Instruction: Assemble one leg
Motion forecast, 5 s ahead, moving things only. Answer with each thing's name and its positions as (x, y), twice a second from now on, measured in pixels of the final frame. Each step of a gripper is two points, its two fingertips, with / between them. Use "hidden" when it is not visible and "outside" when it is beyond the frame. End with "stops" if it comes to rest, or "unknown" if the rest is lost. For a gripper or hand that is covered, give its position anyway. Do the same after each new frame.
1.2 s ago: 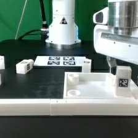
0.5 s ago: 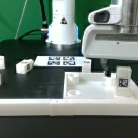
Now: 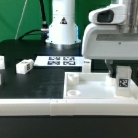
gripper: (116, 78)/(135, 78) (118, 78)/(131, 79) (118, 77)/(130, 80) (119, 77)/(126, 81) (123, 77)/(125, 81) (119, 75)/(131, 83) (114, 76)/outside (110, 77)/outside (114, 77)/(133, 78) (117, 78)/(130, 79) (117, 77)/(128, 80)

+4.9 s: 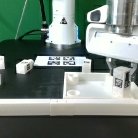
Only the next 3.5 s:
gripper: (117, 77)/(128, 80) (119, 76)/(125, 80) (120, 76)/(127, 81) (114, 75)/(137, 82) (110, 77)/outside (110, 79)/outside (115, 79)/(131, 78) (116, 78)/(129, 79)

